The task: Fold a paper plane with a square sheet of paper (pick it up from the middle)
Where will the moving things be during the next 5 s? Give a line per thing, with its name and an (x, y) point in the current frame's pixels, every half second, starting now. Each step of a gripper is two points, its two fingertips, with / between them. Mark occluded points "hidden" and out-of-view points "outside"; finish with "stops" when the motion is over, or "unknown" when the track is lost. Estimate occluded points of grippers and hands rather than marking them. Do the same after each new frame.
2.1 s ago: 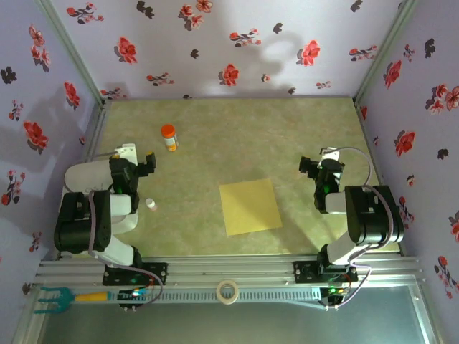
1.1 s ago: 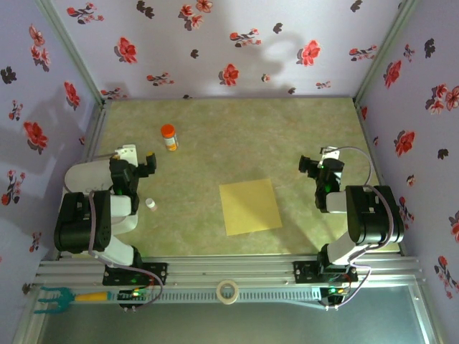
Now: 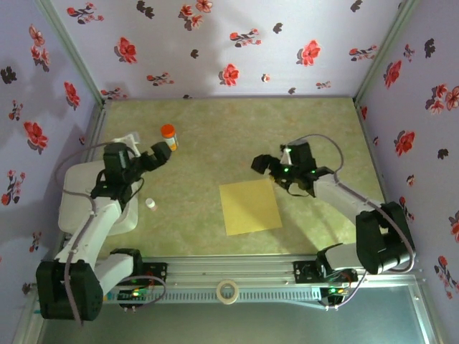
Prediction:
yellow square paper sheet: (250, 206) (250, 206) (248, 202) (246, 198) stops
robot's left gripper: (148, 155)/(167, 146) (178, 174)/(198, 168) (166, 174)/(188, 169) (167, 176)/(187, 170) (196, 184)/(213, 181) (231, 186)/(250, 189) (228, 194)/(246, 198) (228, 196)/(246, 201) (235, 190)/(253, 195) (235, 195)/(254, 201) (235, 195)/(254, 201)
robot's right gripper: (254, 166)/(270, 177) (243, 187)/(261, 197) (246, 183)/(261, 197) (247, 179)/(260, 196) (263, 170)/(277, 188) (287, 184)/(301, 203) (287, 186)/(302, 205) (287, 188)/(302, 206) stops

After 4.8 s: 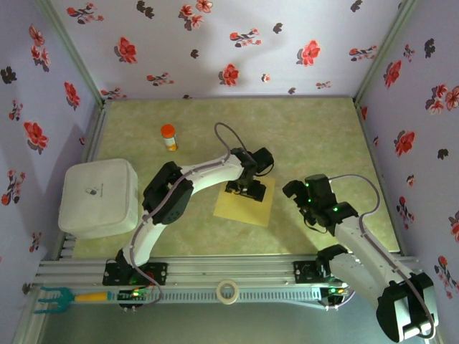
yellow square paper sheet: (245, 197) (245, 197) (245, 197) (245, 197) (245, 197) (245, 197) (246, 197) (246, 197) (243, 187) (248, 184) (249, 188)
robot's left gripper: (236, 193)/(256, 199) (235, 195)/(254, 201) (235, 195)/(253, 201) (235, 195)/(253, 201) (235, 196)/(253, 201) (235, 196)/(252, 201) (239, 196)/(250, 200) (240, 194)/(249, 197) (235, 185)/(244, 184) (242, 182)/(250, 180) (243, 187)/(250, 184)

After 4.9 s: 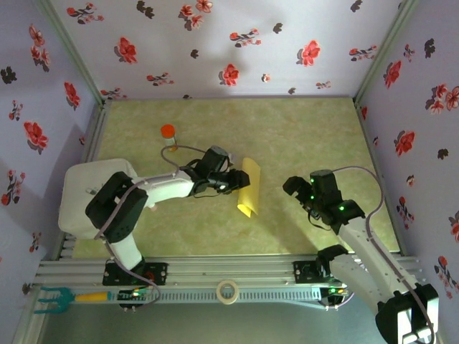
yellow square paper sheet: (249, 187) (250, 190) (250, 194) (248, 195) (246, 195) stops
robot's left gripper: (243, 187)/(250, 183) (243, 192)/(250, 188) (241, 195)/(248, 191) (239, 196)/(250, 190) (227, 194)/(241, 191) (226, 194)/(239, 192) (226, 196)/(239, 194) (228, 199)/(240, 196) (227, 198)/(239, 194) stops
robot's right gripper: (289, 186)/(307, 202) (290, 188)/(310, 204) (288, 184)/(307, 200) (280, 186)/(297, 201) (275, 184)/(289, 199) (271, 183)/(284, 197) (265, 188)/(278, 201) (263, 189)/(277, 202) (263, 190)/(274, 201) (256, 192)/(262, 197) (251, 193)/(253, 195)

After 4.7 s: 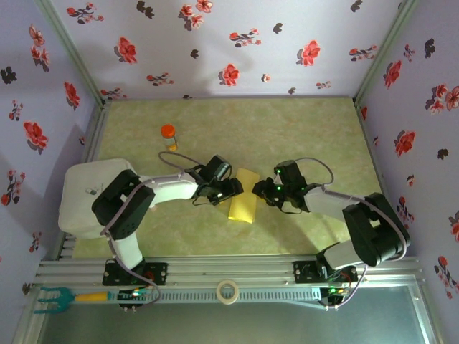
robot's left gripper: (226, 198)/(239, 191) (226, 198)/(240, 191) (216, 194)/(232, 187) (228, 196)/(240, 191) (232, 200)/(243, 196) stops
robot's right gripper: (253, 192)/(258, 196) (251, 196)/(252, 197) (251, 200)/(253, 201) (251, 202)/(253, 203) (250, 201)/(253, 202) (249, 198)/(253, 201) (268, 180)/(273, 184) (272, 189)/(277, 193) stops

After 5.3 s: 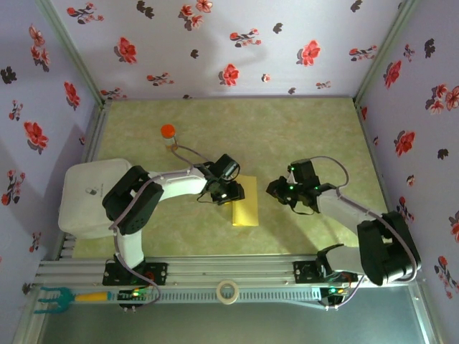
robot's left gripper: (231, 201)/(241, 198) (231, 201)/(241, 198) (231, 201)/(240, 198) (231, 200)/(242, 197) (235, 184)/(239, 182) (242, 189)/(244, 188) (237, 195)/(238, 194) (234, 198)/(234, 198) (234, 190)/(234, 190) (233, 188)/(233, 188) (232, 186)/(232, 185)
robot's right gripper: (267, 191)/(271, 193) (255, 197)/(255, 198) (252, 199)/(252, 199) stops

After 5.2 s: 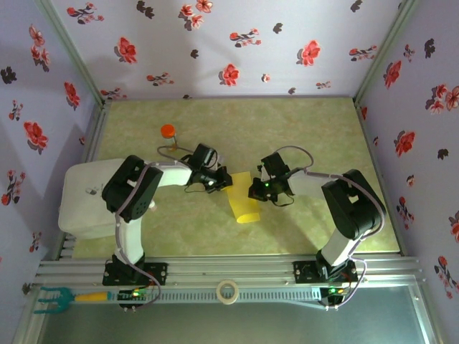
robot's left gripper: (232, 185)/(232, 185) (232, 181)/(232, 181) (228, 176)/(229, 176) (226, 174)/(227, 173) (221, 165)/(222, 165) (237, 188)/(237, 188) (239, 194)/(240, 194) (236, 201)/(236, 201) (236, 201)/(237, 201) (238, 207)/(238, 207) (235, 207)/(235, 207)

